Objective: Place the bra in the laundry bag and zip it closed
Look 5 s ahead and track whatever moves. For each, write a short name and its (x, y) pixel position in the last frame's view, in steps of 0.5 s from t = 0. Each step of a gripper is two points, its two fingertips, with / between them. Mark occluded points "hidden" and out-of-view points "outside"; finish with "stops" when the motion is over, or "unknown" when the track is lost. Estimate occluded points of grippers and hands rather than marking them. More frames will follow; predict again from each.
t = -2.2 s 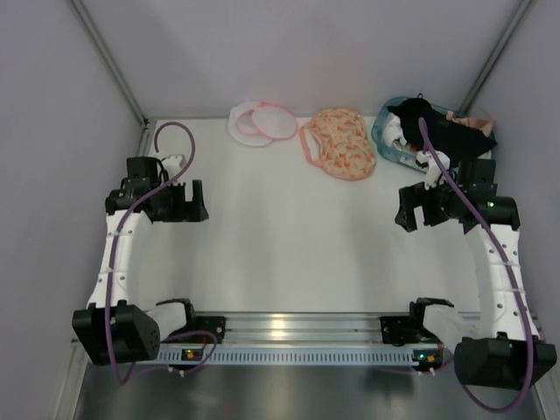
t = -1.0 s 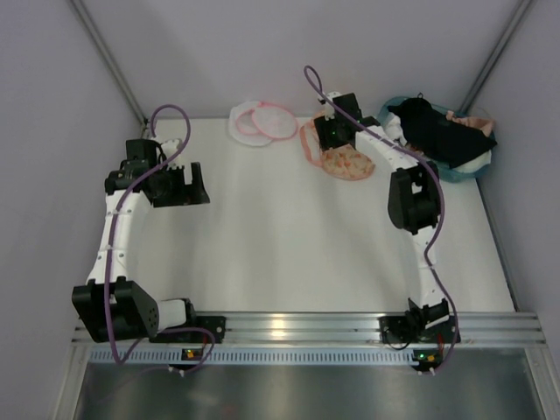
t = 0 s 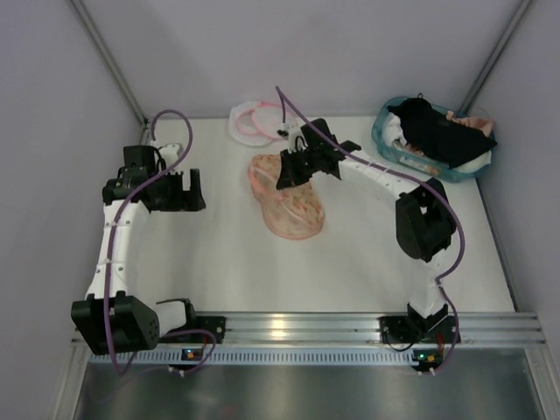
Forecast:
peach patterned laundry bag: (286, 197) (293, 203) (296, 209) (291, 216) (292, 217) (290, 218) (289, 219) (290, 220) (282, 220) (277, 220) (277, 220)
robot's left gripper: (175, 205)/(204, 205) (175, 204)/(204, 207) (192, 205)/(216, 209) (227, 208)/(244, 214) (241, 223)/(254, 227) (233, 227)/(246, 230) (221, 212)/(238, 215) (237, 214)/(252, 217) (222, 222)/(240, 225) (228, 211)/(247, 215) (232, 195)/(251, 199)
robot's right gripper: (279, 187)/(279, 187) (307, 194)/(307, 194) (339, 182)/(339, 182) (339, 218)/(339, 218) (349, 204)/(361, 204) (320, 223)/(330, 223) (309, 213)/(326, 210) (356, 129)/(385, 114) (436, 116)/(463, 114) (483, 118)/(501, 122) (490, 132)/(505, 136)

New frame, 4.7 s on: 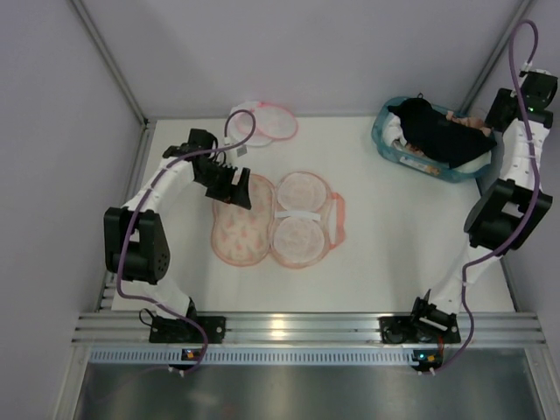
black bra: (443, 136) (443, 136) (443, 136) (443, 136) (441, 136) (439, 134) (430, 123) (405, 118) (380, 128) (363, 138) (349, 147)
robot's left gripper: (231, 202)/(250, 207) (232, 191)/(252, 195) (232, 191)/(252, 195) (232, 191)/(252, 195) (232, 191)/(252, 195) (233, 190)/(253, 193) (236, 172)/(254, 179) (282, 134)/(300, 154) (346, 162)/(349, 197) (353, 161)/(358, 195) (266, 115)/(297, 138)
robot's right gripper: (490, 124)/(507, 129) (489, 132)/(503, 136) (482, 142)/(495, 146) (486, 142)/(486, 142) (483, 128)/(483, 128) (476, 116)/(476, 116) (448, 84)/(448, 84) (402, 77)/(402, 77) (382, 83)/(382, 83) (356, 98)/(356, 98) (352, 99)/(352, 99)

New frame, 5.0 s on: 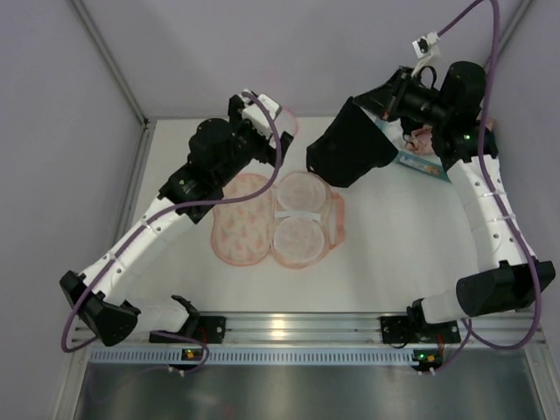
black bra: (350, 147) (369, 175) (371, 234) (332, 247) (315, 241) (303, 231) (300, 224) (299, 223) (299, 223) (299, 223) (302, 218)
robot's left gripper: (263, 114)/(293, 137) (249, 133)/(278, 150) (237, 132)/(267, 150) (235, 144)/(264, 162) (229, 147)/(259, 164) (228, 149)/(259, 163) (230, 163)/(258, 174) (255, 207)/(265, 231) (278, 262)/(269, 286) (281, 278)/(278, 284) (289, 277)/(289, 277)
robot's right gripper: (353, 99)/(353, 99) (380, 117)/(380, 117) (384, 186)/(384, 186) (332, 214)/(332, 214) (312, 179)/(312, 179) (302, 159)/(302, 159) (294, 149)/(308, 123) (320, 152)/(336, 142) (328, 162)/(345, 159) (337, 171)/(353, 170) (338, 181)/(352, 181)

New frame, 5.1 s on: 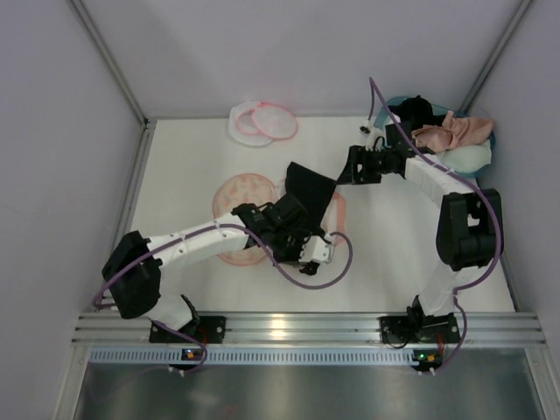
peach patterned laundry bag: (277, 220) (277, 220) (277, 220) (277, 220) (274, 218) (288, 229) (288, 232) (289, 234) stops
black bra: (303, 216) (302, 211) (302, 213) (302, 213) (301, 213) (309, 233) (311, 233) (312, 234) (312, 233) (311, 234) (306, 239)
robot's left gripper: (299, 266)/(299, 266) (295, 220)/(296, 224) (289, 211)/(296, 225) (245, 190)/(259, 192) (248, 187)/(261, 189) (282, 183)/(293, 188) (278, 188)/(288, 196) (308, 208)/(314, 218) (297, 221)/(305, 229) (295, 224)/(304, 232) (293, 227)/(302, 233)
robot's right gripper: (338, 183)/(351, 183) (338, 189)/(350, 190) (336, 162)/(348, 160) (336, 188)/(343, 188) (332, 229)/(335, 230) (318, 226)/(322, 224) (358, 192)/(364, 192) (353, 203)/(361, 206) (350, 203)/(351, 204) (342, 197)/(342, 197) (322, 233)/(324, 233)

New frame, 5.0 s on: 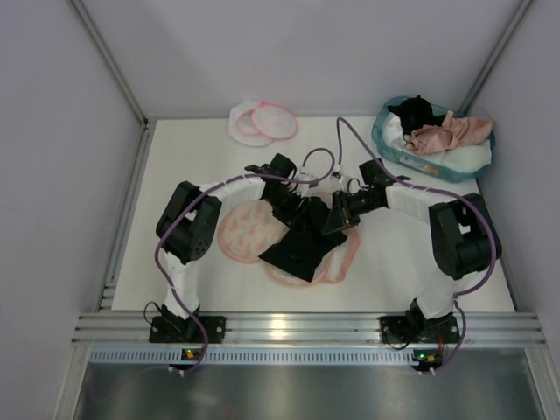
black bra: (305, 240) (312, 233) (311, 233) (308, 233) (306, 234) (304, 235) (304, 235) (306, 235) (310, 226) (315, 218) (315, 218)
robot's right gripper: (323, 232)/(323, 233) (340, 191)/(346, 192) (356, 200)/(361, 204) (330, 201)/(336, 204) (325, 205)/(336, 206) (328, 203)/(336, 204) (330, 201)/(343, 200) (320, 212)/(330, 213) (324, 209)/(325, 209) (343, 194)/(344, 194) (355, 175)/(357, 176)

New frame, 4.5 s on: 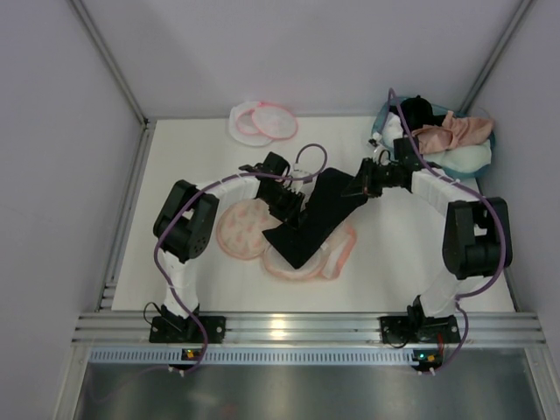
peach patterned laundry bag: (285, 233) (285, 233) (283, 235) (280, 240) (280, 240) (280, 240) (280, 240) (280, 240) (278, 242) stops
black bra: (316, 217) (315, 218) (313, 220) (311, 226) (311, 226) (310, 225) (308, 224) (310, 224) (305, 233) (302, 240) (302, 240)
robot's left gripper: (292, 225)/(298, 228) (292, 226)/(295, 228) (289, 232)/(291, 234) (287, 234)/(289, 236) (287, 234)/(290, 236) (286, 234)/(290, 236) (286, 234)/(290, 236) (286, 234)/(290, 236) (281, 228)/(287, 234) (276, 236)/(282, 243) (276, 236)/(282, 243)
robot's right gripper: (343, 194)/(344, 195) (356, 173)/(358, 174) (357, 189)/(360, 191) (343, 215)/(348, 219) (341, 214)/(346, 219) (343, 219)/(350, 224) (337, 186)/(341, 193) (337, 172)/(338, 174) (338, 165)/(338, 165) (353, 191)/(356, 191) (347, 207)/(351, 207)

